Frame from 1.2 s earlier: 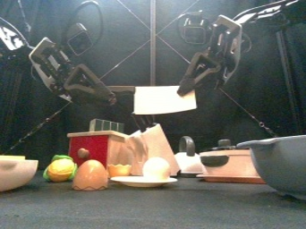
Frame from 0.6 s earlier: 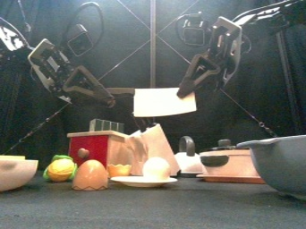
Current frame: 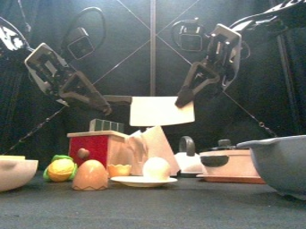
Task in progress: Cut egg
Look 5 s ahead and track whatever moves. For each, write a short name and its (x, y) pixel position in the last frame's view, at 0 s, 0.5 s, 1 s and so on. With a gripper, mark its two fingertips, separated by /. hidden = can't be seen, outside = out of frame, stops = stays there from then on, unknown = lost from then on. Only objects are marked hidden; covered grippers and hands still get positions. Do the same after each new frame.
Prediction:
toy cleaver with black handle: (153, 109) (148, 125) (145, 133) (143, 136) (144, 134) (145, 132) (145, 134) (144, 136) (143, 140) (142, 145) (141, 151)
left gripper: (110, 112)/(109, 108) (102, 124)/(102, 119) (97, 131)/(98, 126) (96, 134)/(97, 128) (97, 132)/(98, 127) (97, 132)/(98, 127) (97, 132)/(98, 127) (97, 133)/(98, 128) (96, 138)/(96, 132) (93, 145)/(94, 139) (90, 152)/(92, 145)
right gripper: (177, 107)/(179, 105) (175, 126)/(176, 123) (172, 136)/(174, 133) (171, 139)/(172, 136) (172, 137)/(173, 135) (172, 134)/(174, 132) (172, 136)/(174, 134) (172, 140)/(173, 137) (172, 144)/(173, 142) (172, 148)/(173, 146) (171, 153)/(172, 150)

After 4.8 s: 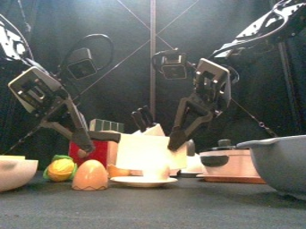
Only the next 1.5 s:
white peeled egg: (156, 169) (153, 170) (147, 170) (145, 171)
left gripper: (90, 152)/(92, 145) (90, 152)/(92, 145) (93, 146)/(95, 140) (97, 138)/(99, 132)
right gripper: (171, 150)/(173, 148) (171, 157)/(172, 154) (172, 158)/(173, 156) (174, 153)/(175, 151)

